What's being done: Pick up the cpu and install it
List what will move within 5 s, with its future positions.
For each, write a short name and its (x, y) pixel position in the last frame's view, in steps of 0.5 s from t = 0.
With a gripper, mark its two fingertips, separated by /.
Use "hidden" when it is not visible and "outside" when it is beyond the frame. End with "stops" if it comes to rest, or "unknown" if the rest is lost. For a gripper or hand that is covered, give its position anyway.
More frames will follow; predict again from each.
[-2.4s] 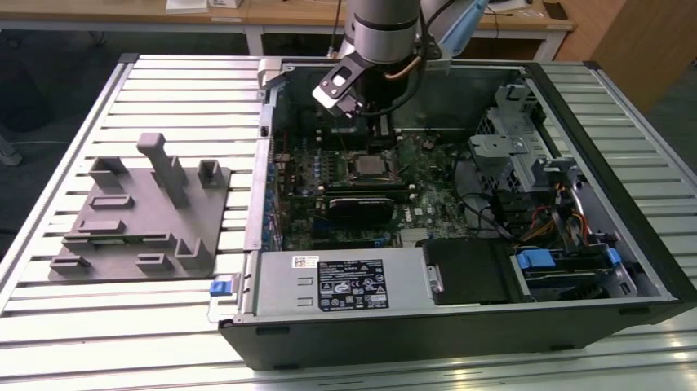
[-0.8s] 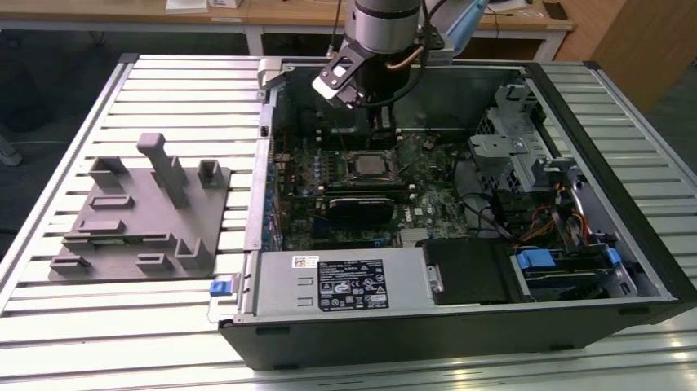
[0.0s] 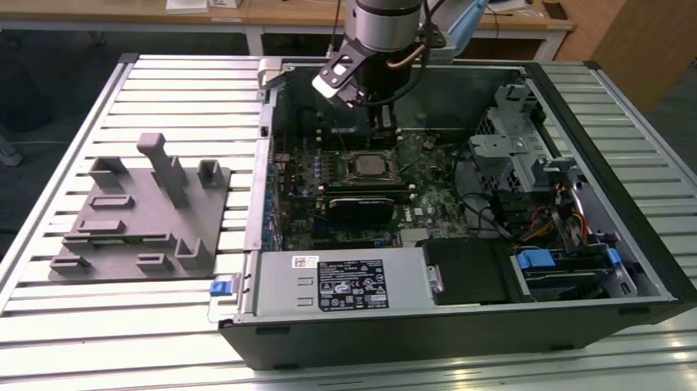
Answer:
gripper: (374, 151)/(374, 151) (375, 154)/(375, 153) (375, 148)/(375, 148) (376, 147)/(376, 146) (378, 147)/(378, 146) (379, 143)/(379, 143) (385, 143)/(385, 143) (388, 144)/(388, 143) (390, 144)/(390, 144) stops

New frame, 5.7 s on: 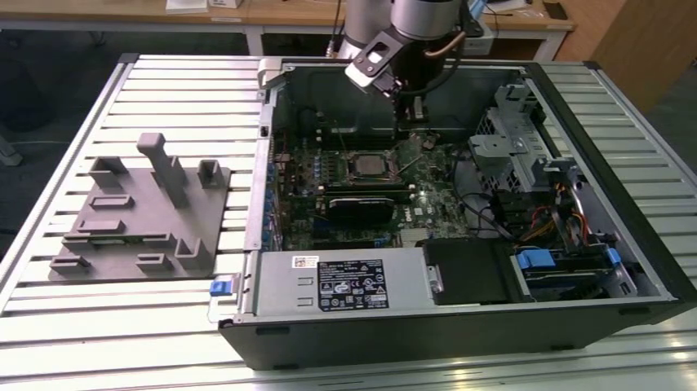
gripper: (399, 144)/(399, 144) (403, 145)/(403, 144) (407, 145)/(407, 145) (411, 145)/(411, 145) (415, 145)/(415, 145) (418, 145)/(418, 145) (421, 144)/(420, 144) (423, 144)/(423, 144) stops

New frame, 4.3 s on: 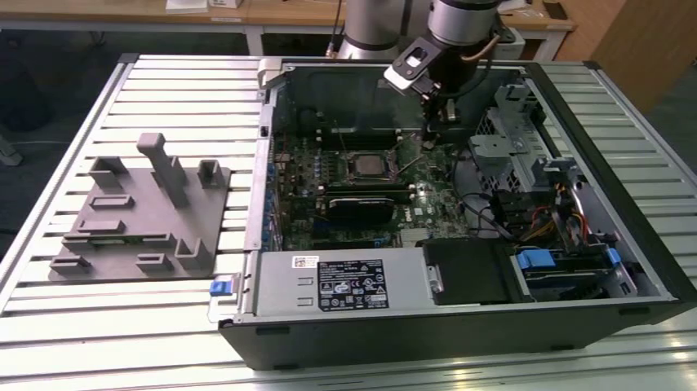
gripper: (426, 144)/(426, 144) (427, 145)/(427, 145) (427, 146)/(427, 146) (426, 149)/(426, 148) (424, 149)/(424, 148) (421, 149)/(421, 148) (419, 149)/(419, 149) (417, 149)/(417, 149) stops

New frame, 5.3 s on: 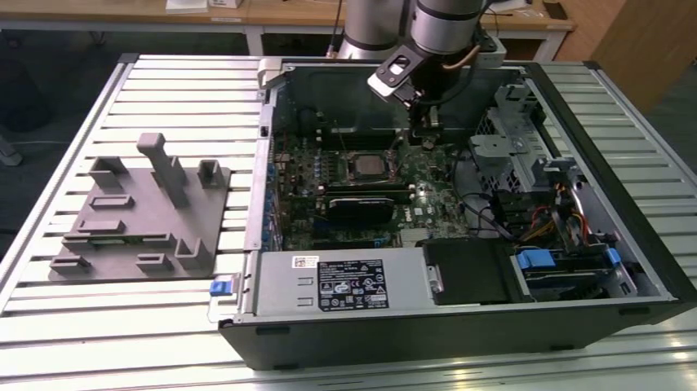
metal CPU socket cover plate: (396, 151) (395, 151) (394, 150) (392, 150) (390, 150) (386, 151) (383, 152) (380, 153) (378, 156) (375, 160) (373, 164)
gripper: (412, 149)/(412, 149) (411, 149)/(411, 149) (409, 149)/(409, 149) (408, 149)/(408, 149) (407, 149)/(407, 149) (405, 150)/(405, 149) (403, 150)/(403, 149) (401, 150)/(401, 149) (399, 150)/(399, 150) (395, 151)/(395, 151) (393, 151)/(393, 151)

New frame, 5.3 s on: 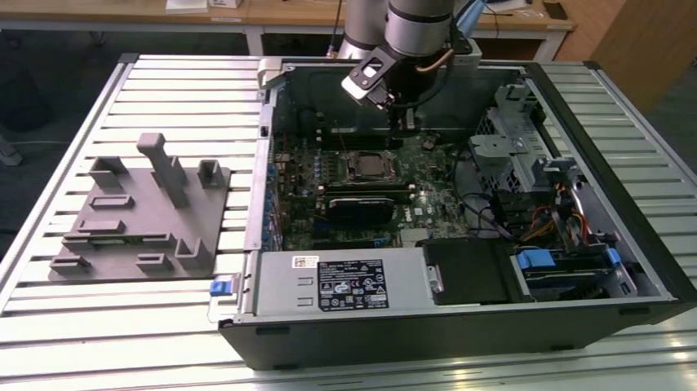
gripper: (392, 151)/(392, 151) (391, 152)/(391, 151) (390, 152)/(390, 151) (388, 152)/(388, 152) (386, 152)/(386, 152) (385, 153)/(385, 152) (385, 153)/(385, 153) (384, 153)/(384, 153) (382, 154)/(382, 154) (381, 155)/(381, 155) (378, 159)/(377, 159)

